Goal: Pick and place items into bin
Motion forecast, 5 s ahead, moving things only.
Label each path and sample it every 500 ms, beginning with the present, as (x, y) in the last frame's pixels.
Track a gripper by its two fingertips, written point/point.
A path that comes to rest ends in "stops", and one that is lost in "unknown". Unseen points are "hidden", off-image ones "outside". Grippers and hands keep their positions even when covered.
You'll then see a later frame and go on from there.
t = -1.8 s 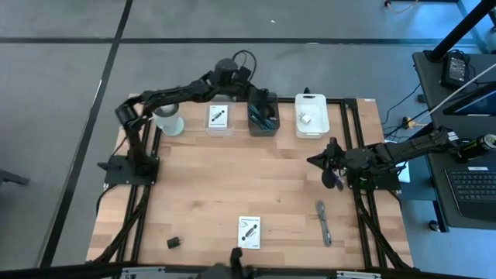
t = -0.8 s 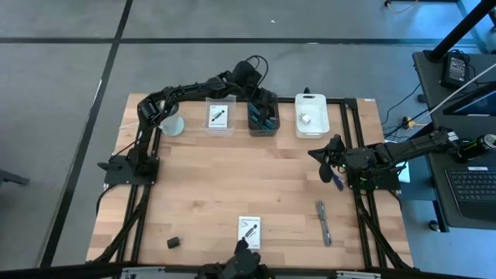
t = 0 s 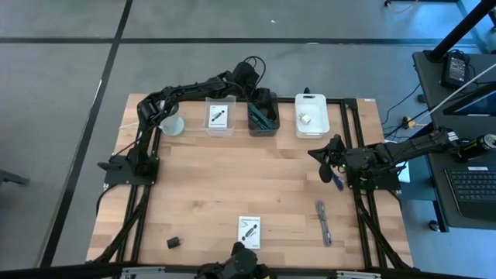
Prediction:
robot's left gripper: (266, 97)/(270, 98) (260, 100)/(265, 101) (263, 94)/(267, 96) (267, 86)/(273, 89) (264, 97)/(269, 99) (252, 128)/(252, 128) (219, 128)/(219, 128) (211, 123)/(211, 123) (209, 118)/(209, 118) stops
robot's right gripper: (308, 153)/(308, 152) (308, 153)/(308, 152) (309, 150)/(309, 150) (309, 150)/(309, 149) (309, 150)/(309, 149) (303, 138)/(303, 138) (273, 109)/(277, 106) (263, 88)/(270, 84) (264, 92)/(272, 87) (266, 90)/(272, 87) (268, 89)/(269, 89)

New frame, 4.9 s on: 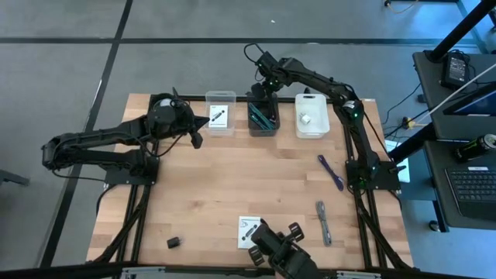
robot's right gripper: (268, 90)/(269, 89) (268, 90)/(268, 90) (263, 86)/(263, 85) (262, 95)/(267, 92) (265, 101)/(270, 98) (267, 101)/(267, 101) (263, 99)/(263, 99) (266, 112)/(266, 112) (266, 111)/(269, 108) (266, 101)/(270, 99) (262, 113)/(265, 110)

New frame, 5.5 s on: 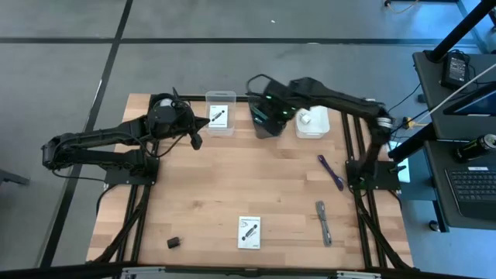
purple bundled cable: (331, 173) (331, 173) (331, 173) (332, 172) (320, 162) (285, 122) (263, 113) (261, 116) stops
robot's right gripper: (278, 119)/(279, 119) (315, 137)/(315, 136) (324, 159)/(326, 157) (324, 168)/(330, 164) (316, 161)/(316, 161) (281, 110)/(282, 110) (252, 100)/(252, 100) (255, 108)/(255, 107) (254, 112)/(255, 112) (256, 107)/(256, 106) (254, 106)/(258, 104)

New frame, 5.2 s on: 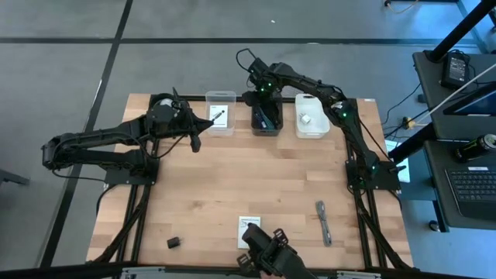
robot's left gripper: (213, 123)/(213, 123) (213, 123)/(214, 123) (214, 124)/(214, 124) (233, 143)/(233, 143) (237, 179)/(237, 179) (228, 204)/(228, 204) (229, 209)/(229, 209) (235, 225)/(238, 228) stops
robot's right gripper: (254, 103)/(258, 101) (263, 101)/(266, 99) (275, 124)/(276, 124) (282, 154)/(283, 153) (277, 166)/(277, 166) (271, 194)/(271, 194) (266, 215)/(268, 213) (266, 234)/(271, 230) (261, 233)/(268, 229) (261, 232)/(268, 228) (258, 238)/(265, 234)

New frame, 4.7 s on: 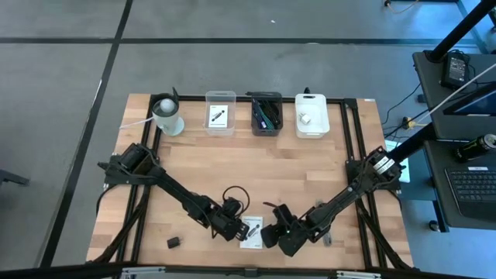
white adapter box: (251, 232) (250, 234) (249, 235) (248, 236) (246, 236) (245, 236) (245, 236) (261, 212) (268, 167) (266, 134) (264, 114)
robot's left gripper: (239, 225)/(241, 227) (238, 227)/(240, 228) (237, 228)/(237, 228) (237, 228)/(237, 228) (236, 227)/(236, 228) (235, 229)/(236, 229) (234, 226)/(235, 228) (225, 209)/(227, 213) (224, 172)/(225, 175) (236, 133)/(238, 136) (249, 107)/(250, 109)
robot's right gripper: (262, 233)/(268, 229) (257, 239)/(263, 236) (254, 239)/(261, 236) (254, 242)/(260, 240) (248, 244)/(253, 242) (244, 238)/(247, 237) (245, 238)/(247, 237) (262, 220)/(264, 219) (269, 172)/(271, 170) (265, 134)/(266, 133) (264, 109)/(265, 107)

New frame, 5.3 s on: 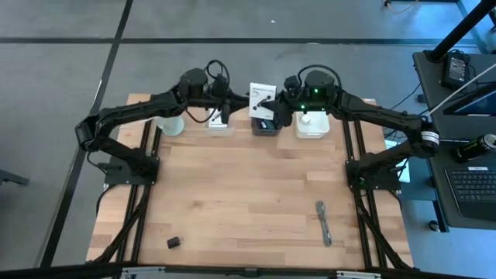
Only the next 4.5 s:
robot's left gripper: (249, 101)/(250, 104) (249, 96)/(249, 100) (250, 98)/(250, 101) (250, 99)/(250, 102) (250, 95)/(251, 99) (250, 90)/(250, 93) (247, 84)/(248, 86) (253, 93)/(254, 95) stops
robot's right gripper: (261, 104)/(262, 102) (261, 98)/(261, 97) (259, 99)/(260, 98) (259, 101)/(259, 99) (259, 102)/(259, 100) (261, 95)/(262, 94) (264, 87)/(265, 86) (261, 94)/(261, 93) stops

